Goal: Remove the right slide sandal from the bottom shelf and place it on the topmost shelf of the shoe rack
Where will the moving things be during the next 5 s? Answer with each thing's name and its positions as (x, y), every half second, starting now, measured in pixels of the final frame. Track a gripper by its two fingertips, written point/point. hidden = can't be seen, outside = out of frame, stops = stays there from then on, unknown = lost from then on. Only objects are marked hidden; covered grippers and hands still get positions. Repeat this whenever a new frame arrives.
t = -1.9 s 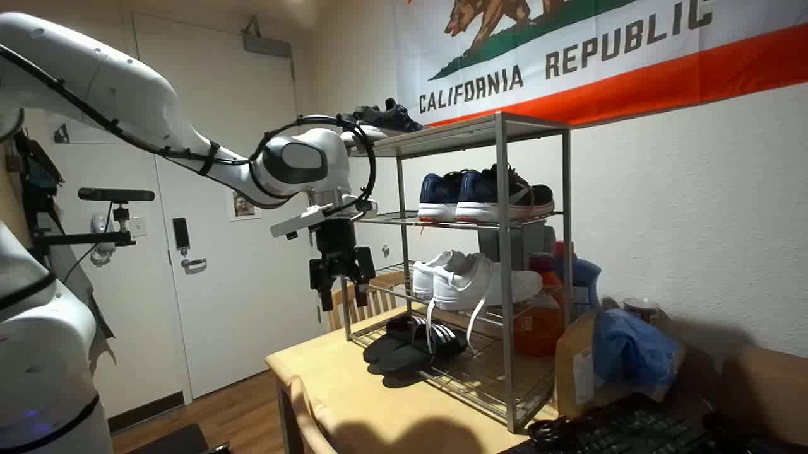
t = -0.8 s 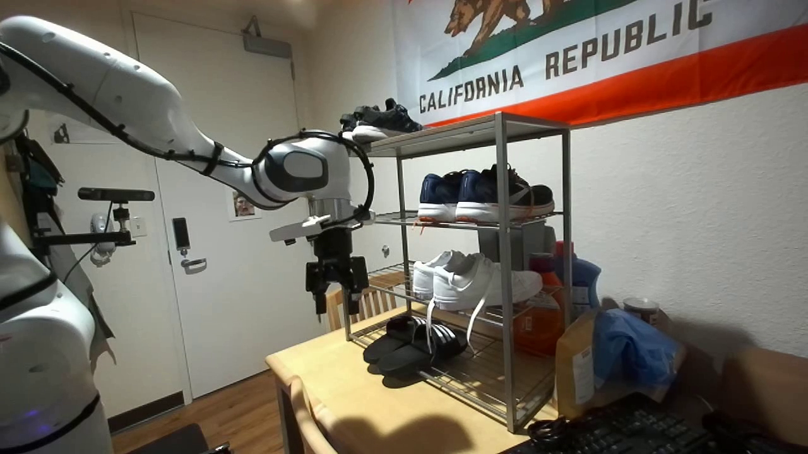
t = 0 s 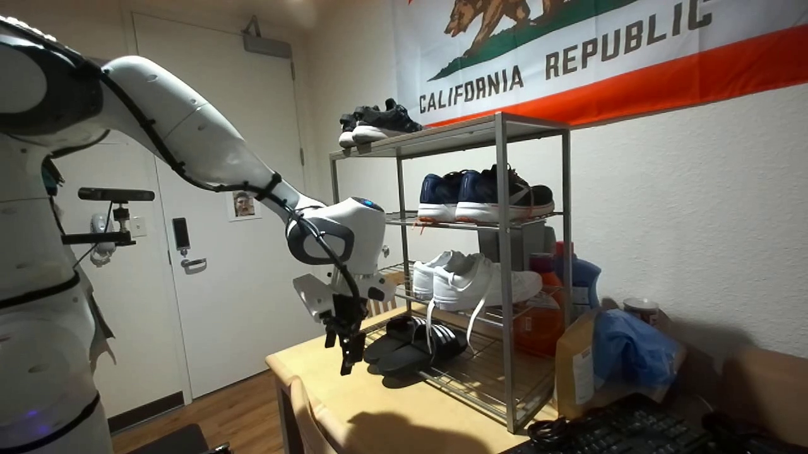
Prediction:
gripper: (346, 372)/(330, 347) (350, 385)/(339, 355) (349, 363)/(346, 330) (372, 367)/(376, 333) (384, 380)/(388, 347) (387, 390)/(390, 358) (392, 380)/(394, 349) (390, 381)/(393, 350) (390, 377)/(395, 346) (393, 376)/(397, 353) (398, 368)/(399, 358)

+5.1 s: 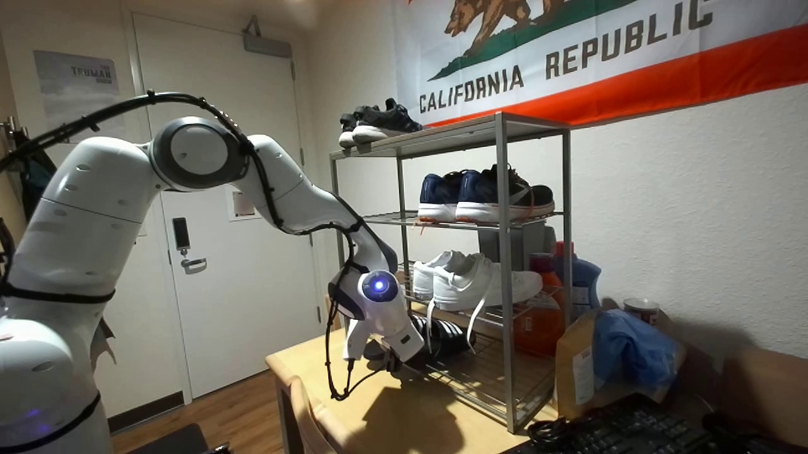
black slide sandal with white stripes: (427, 346) (421, 342) (407, 349) (386, 354) (377, 352) (379, 342) (377, 333) (373, 327) (368, 320) (363, 311) (358, 308)
gripper: (398, 366)/(399, 357) (392, 359)/(392, 350) (372, 367)/(372, 358) (346, 379)/(347, 369) (333, 370)/(332, 360) (342, 348)/(340, 338) (342, 328)/(340, 319) (340, 319)/(338, 310) (338, 312)/(335, 303) (337, 306)/(334, 297) (340, 296)/(337, 288)

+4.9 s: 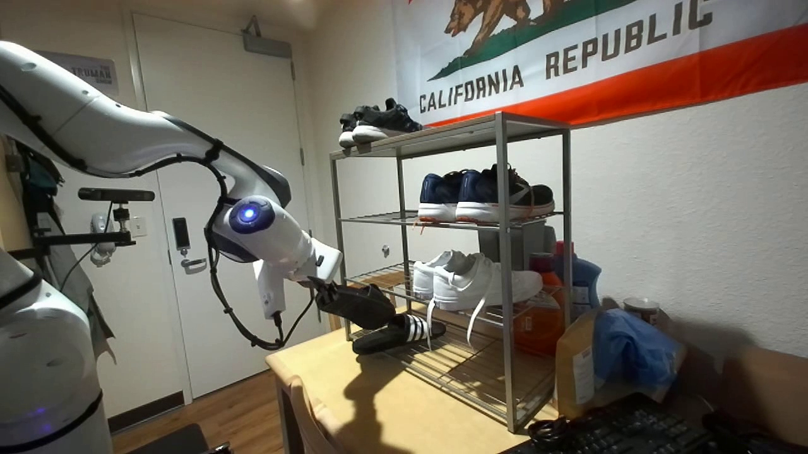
black slide sandal with white stripes: (357, 305) (360, 313) (338, 292) (325, 272) (314, 247) (304, 218) (295, 194) (283, 174) hidden (303, 115) (336, 106)
gripper: (338, 299)/(335, 291) (342, 295)/(338, 288) (323, 275)/(317, 267) (319, 247)/(312, 239) (311, 227)/(304, 220) (302, 202)/(295, 194) (295, 182)/(287, 174) (285, 168)/(276, 159) (290, 143)/(282, 132) (302, 130)/(295, 119) (308, 117)/(301, 106)

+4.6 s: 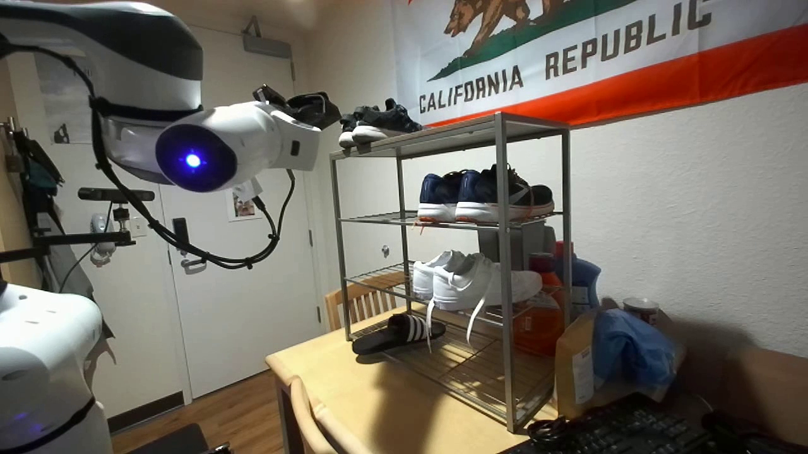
black slide sandal with white stripes: (303, 115) (344, 104) (384, 94) (419, 90) (441, 101) (445, 112) (444, 117) (451, 114) stops
gripper: (304, 127)/(297, 116) (310, 114)/(303, 102) (364, 89)/(359, 75) (402, 105)/(398, 92) (424, 107)/(420, 94) (430, 131)/(427, 120) (433, 130)/(430, 118) (442, 124)/(440, 111) (444, 126)/(443, 114) (445, 128)/(443, 113) (444, 140)/(439, 100)

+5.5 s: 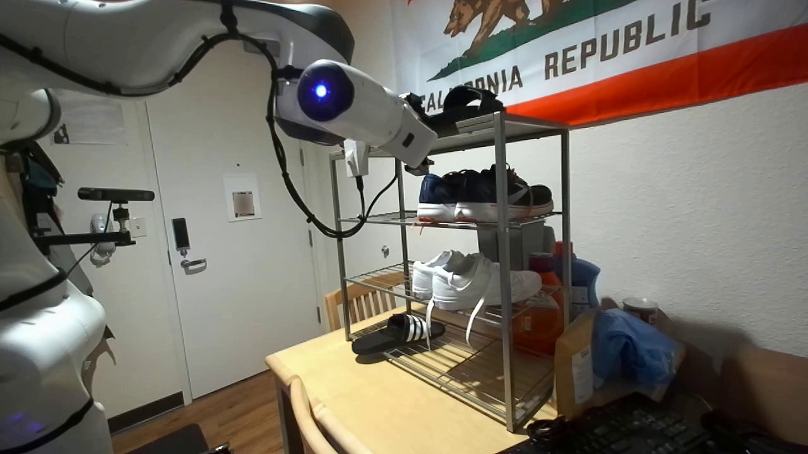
gripper: (431, 164)/(426, 124) (416, 165)/(410, 127) (415, 145)/(408, 111) (415, 128)/(412, 115) (412, 120)/(412, 120) (403, 136)/(403, 135) (403, 124)/(402, 123) (402, 115)/(402, 114) (404, 102)/(404, 102) (413, 108)/(413, 107) (411, 124)/(410, 124)

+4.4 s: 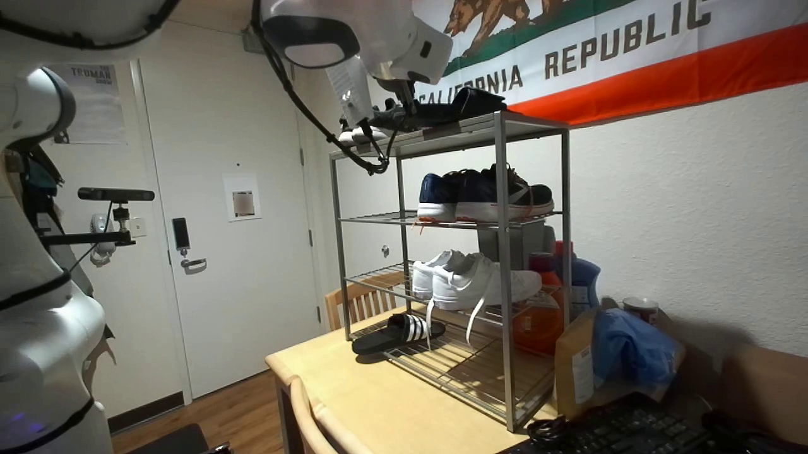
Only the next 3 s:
gripper: (410, 106)/(410, 106) (413, 119)/(413, 119) (408, 139)/(402, 130) (409, 152)/(392, 126) (383, 210)/(362, 185) (363, 253)/(344, 229) (362, 293)/(347, 269)

